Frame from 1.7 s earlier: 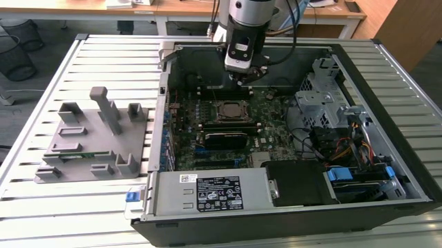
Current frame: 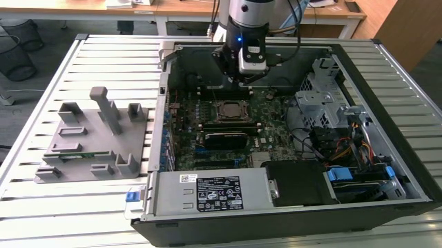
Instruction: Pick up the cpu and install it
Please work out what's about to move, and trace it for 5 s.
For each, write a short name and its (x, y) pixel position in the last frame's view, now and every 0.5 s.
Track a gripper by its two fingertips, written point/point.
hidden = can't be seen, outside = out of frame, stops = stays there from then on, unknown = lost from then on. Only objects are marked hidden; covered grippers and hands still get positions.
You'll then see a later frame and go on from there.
gripper: (235, 93)/(235, 93) (235, 94)/(234, 94) (235, 94)/(234, 94) (234, 94)/(234, 94) (234, 93)/(234, 93) (228, 93)/(228, 93) (224, 93)/(223, 93) (222, 94)/(222, 94) (219, 94)/(219, 94) (211, 94)/(210, 94) (208, 93)/(208, 93)

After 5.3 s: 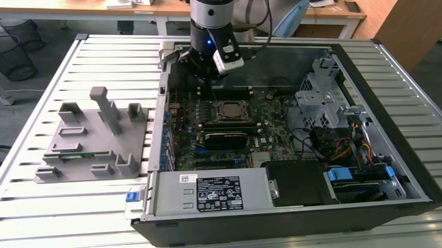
thin metal CPU socket lever: (214, 94) (214, 94) (214, 94) (214, 94) (215, 94) (217, 93) (219, 93) (224, 94) stops
gripper: (207, 92)/(207, 92) (207, 92)/(207, 92) (206, 92)/(206, 92) (206, 89)/(206, 89) (208, 89)/(208, 89) (211, 89)/(211, 89) (217, 89)/(217, 89) (223, 89)/(223, 89) stops

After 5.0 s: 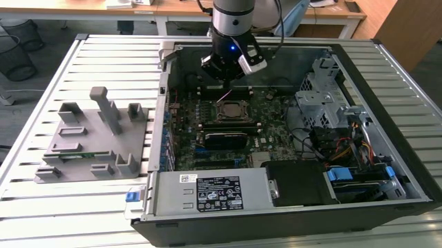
gripper: (225, 91)/(225, 91) (226, 91)/(226, 91) (227, 91)/(227, 91) (229, 92)/(228, 92) (230, 92)/(230, 92) (230, 92)/(230, 92) (230, 93)/(230, 93) (233, 93)/(232, 93) (234, 94)/(233, 94) stops

